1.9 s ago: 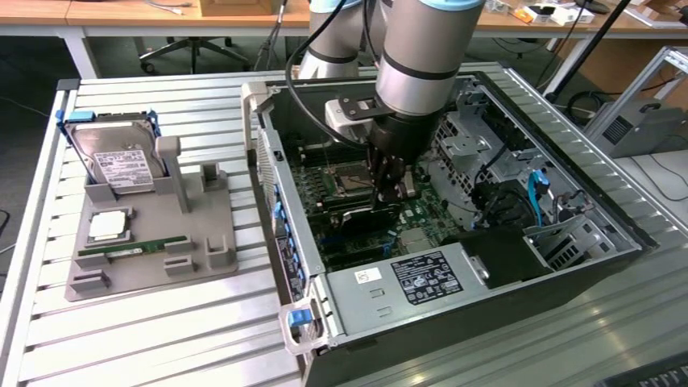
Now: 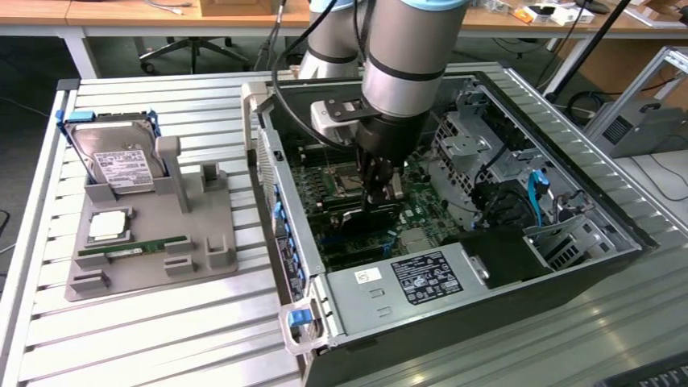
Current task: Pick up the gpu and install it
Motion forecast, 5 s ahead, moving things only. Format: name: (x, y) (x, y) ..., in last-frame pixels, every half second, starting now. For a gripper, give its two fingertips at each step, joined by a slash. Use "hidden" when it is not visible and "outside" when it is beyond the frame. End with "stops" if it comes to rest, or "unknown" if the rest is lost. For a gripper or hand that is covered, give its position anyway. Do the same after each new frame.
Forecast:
gripper: (367, 205)/(367, 205) (359, 204)/(359, 204) (353, 205)/(353, 205) (350, 206)/(350, 206) stops

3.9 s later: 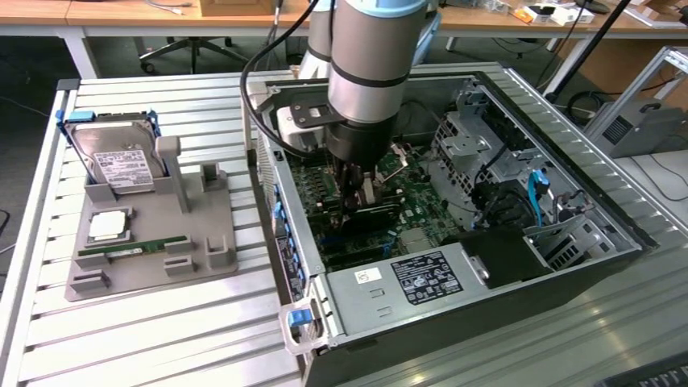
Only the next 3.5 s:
gripper: (343, 210)/(343, 210) (343, 211)/(343, 211) (346, 211)/(346, 211) (354, 209)/(355, 209) (358, 206)/(358, 206) (369, 201)/(369, 201) (385, 198)/(385, 198) (386, 198)/(386, 198)

